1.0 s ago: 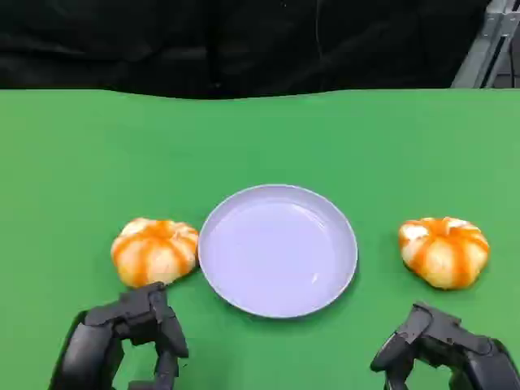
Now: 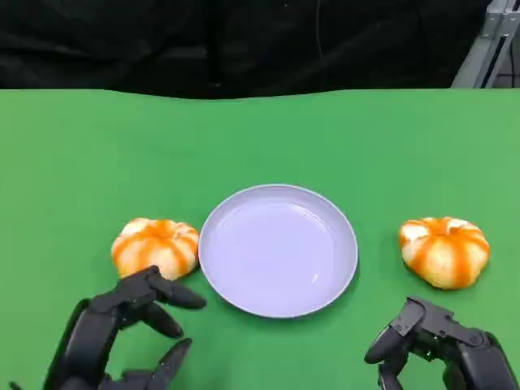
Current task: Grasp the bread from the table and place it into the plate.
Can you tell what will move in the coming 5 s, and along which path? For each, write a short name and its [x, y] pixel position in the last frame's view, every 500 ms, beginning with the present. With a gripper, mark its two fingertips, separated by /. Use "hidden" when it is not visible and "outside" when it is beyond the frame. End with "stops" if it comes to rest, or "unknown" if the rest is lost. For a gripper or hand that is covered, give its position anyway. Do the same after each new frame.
round orange-striped bread: [155, 252] [155, 252] [154, 252] [153, 251] [149, 239] [152, 204] [220, 198] [256, 230] [276, 253] [272, 263] [270, 271]
left gripper: [189, 340]/[205, 304] [177, 305]/[183, 228] [167, 288]/[172, 210] [158, 283]/[168, 230] [152, 268]/[166, 220] [159, 240]/[168, 187] [220, 236]/[235, 179] [250, 264]/[274, 210] [267, 280]/[297, 225] [264, 279]/[295, 217] [253, 276]/[284, 212]
right gripper: [386, 367]/[366, 361] [380, 368]/[359, 361] [377, 367]/[356, 361] [376, 366]/[354, 361] [375, 365]/[353, 360] [374, 365]/[352, 360] [372, 364]/[349, 360] [369, 367]/[347, 362] stops

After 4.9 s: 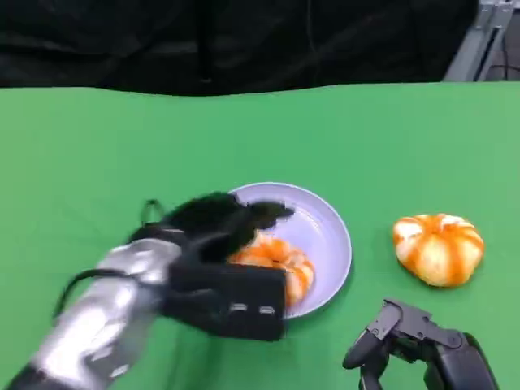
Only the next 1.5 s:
left gripper: [262, 278]/[293, 211] [221, 270]/[245, 215] [176, 286]/[198, 258] [146, 315]/[170, 319]
right gripper: [367, 370]/[344, 366] [368, 370]/[346, 366] [375, 372]/[353, 367] [384, 375]/[363, 370]

